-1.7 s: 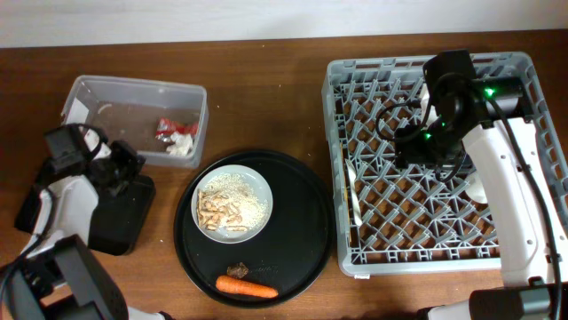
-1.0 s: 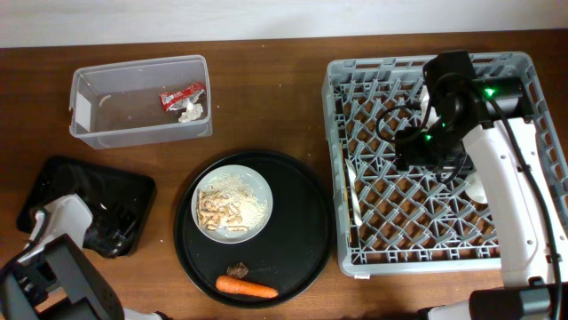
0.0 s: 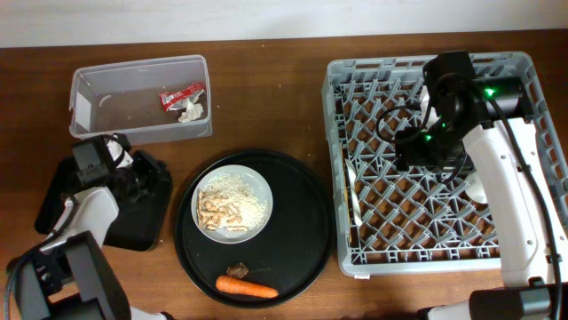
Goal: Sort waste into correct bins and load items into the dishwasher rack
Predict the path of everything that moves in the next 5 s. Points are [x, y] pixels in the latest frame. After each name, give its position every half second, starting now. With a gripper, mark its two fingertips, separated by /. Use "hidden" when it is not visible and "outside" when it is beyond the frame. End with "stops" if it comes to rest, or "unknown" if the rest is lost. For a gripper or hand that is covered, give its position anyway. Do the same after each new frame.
round black tray: [255, 228] [255, 228] [255, 228] [255, 228] [245, 230] [238, 232] [234, 235] stops
light grey plate: [232, 204] [232, 204] [232, 204] [232, 204] [228, 201] [221, 199] [213, 197] [187, 193] [149, 187] [111, 182] [103, 179]
rice and food scraps: [231, 204] [231, 204] [231, 204] [231, 204] [228, 202] [221, 200] [213, 199] [187, 201] [149, 205] [111, 209] [106, 209]
orange carrot: [246, 287] [246, 287] [246, 287] [246, 287] [221, 285] [211, 287] [205, 290] stops
brown food lump: [237, 270] [237, 270] [237, 270] [237, 270] [218, 267] [209, 268] [204, 271] stops
robot's left gripper: [162, 167]/[164, 165] [185, 161]/[192, 158] [253, 176]/[263, 176] [263, 193]/[276, 192] [269, 202]/[270, 202] [267, 206]/[267, 206] [251, 209]/[251, 209] [200, 184]/[200, 184] [154, 170]/[154, 170] [120, 164]/[120, 164] [97, 148]/[97, 148]
robot's right gripper: [400, 165]/[438, 166] [401, 165]/[440, 167] [430, 171]/[470, 182] stops

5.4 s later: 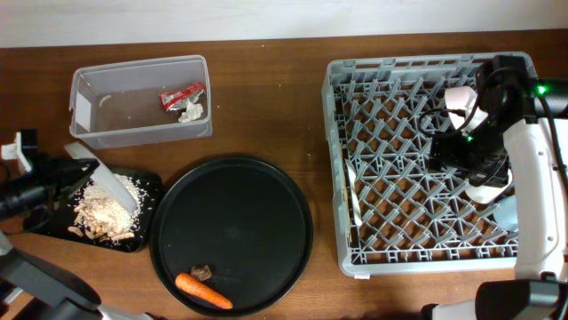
light grey plate: [103, 178] [90, 172] [91, 170] [109, 165] [177, 146] [326, 108] [379, 106] [381, 125] [380, 129] [370, 129] [356, 136]
robot's left gripper: [96, 162]/[96, 162] [85, 161]/[85, 161] [86, 160]/[86, 160] [90, 160]/[90, 160] [182, 146]/[182, 146] [365, 122]/[365, 122] [394, 116]/[394, 116] [331, 137]/[345, 132] [227, 187]/[249, 182] [197, 193]/[221, 188] [197, 193]/[221, 189]
robot's right gripper: [430, 170]/[470, 180] [430, 170]/[471, 181] [430, 170]/[470, 181] [430, 171]/[470, 181] [471, 177]/[511, 195] [477, 178]/[516, 199] [477, 178]/[516, 199] [477, 177]/[516, 199] [451, 165]/[451, 165] [378, 146]/[380, 146] [383, 159]/[393, 159]

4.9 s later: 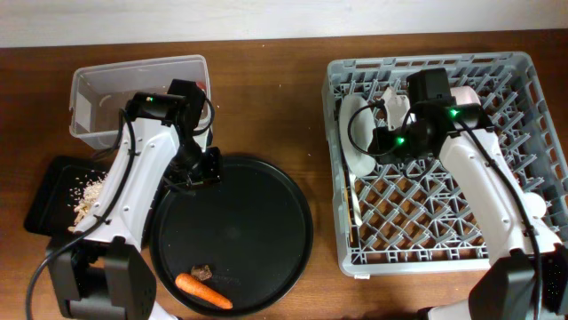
black rectangular tray: [93, 204] [93, 204] [93, 204] [93, 204] [93, 204] [93, 204] [95, 205] [99, 206] [103, 208] stops
round black tray: [232, 236] [232, 236] [232, 236] [232, 236] [239, 226] [246, 220] [248, 218] stops
orange carrot: [203, 291] [203, 291] [203, 291] [203, 291] [212, 280] [200, 245] [182, 230] [159, 228] [137, 225] [132, 224] [131, 224]
brown food lump: [201, 272] [201, 272] hidden hidden [213, 259] [216, 250] [217, 246] stops
robot's left gripper: [197, 193]/[221, 189] [191, 204]/[216, 199] [174, 248]/[209, 230] [194, 294]/[222, 274] [206, 285]/[218, 275] [209, 267]/[217, 261] [126, 208]/[132, 200] [123, 223]/[128, 215] [130, 234]/[141, 216] [146, 210]/[164, 194] [208, 249]/[231, 240]
robot's right gripper: [371, 153]/[379, 153] [444, 174]/[468, 182] stops

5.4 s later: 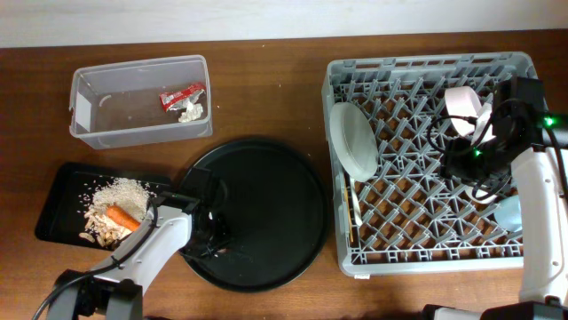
brown food lump: [218, 244] hidden hidden hidden hidden hidden [103, 210] stops
robot's left gripper: [213, 250]/[224, 245] [195, 221]/[202, 217] [106, 208]/[110, 202] [97, 218]/[113, 194] [159, 212]/[200, 199] [140, 208]/[187, 201] [139, 210]/[190, 212] stops
robot's right gripper: [440, 172]/[470, 181] [440, 172]/[470, 181] [440, 172]/[470, 181] [439, 171]/[471, 181] [385, 169]/[428, 172] [388, 166]/[434, 164] [399, 203]/[446, 200] [400, 203]/[447, 200] [403, 199]/[452, 191] [390, 199]/[436, 189] [390, 199]/[436, 189]

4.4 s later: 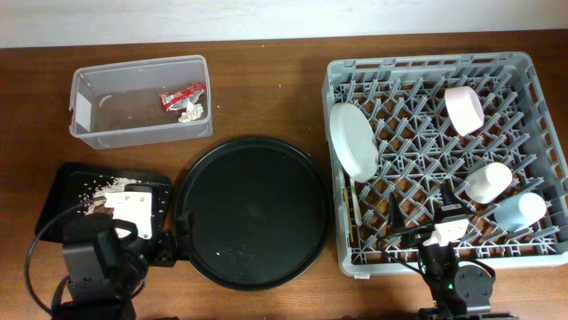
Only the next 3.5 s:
robot's left gripper: [139, 211]/[190, 213] [139, 211]/[190, 213] [139, 211]/[190, 213] [146, 217]/[197, 223] [152, 200]/[200, 205] stops

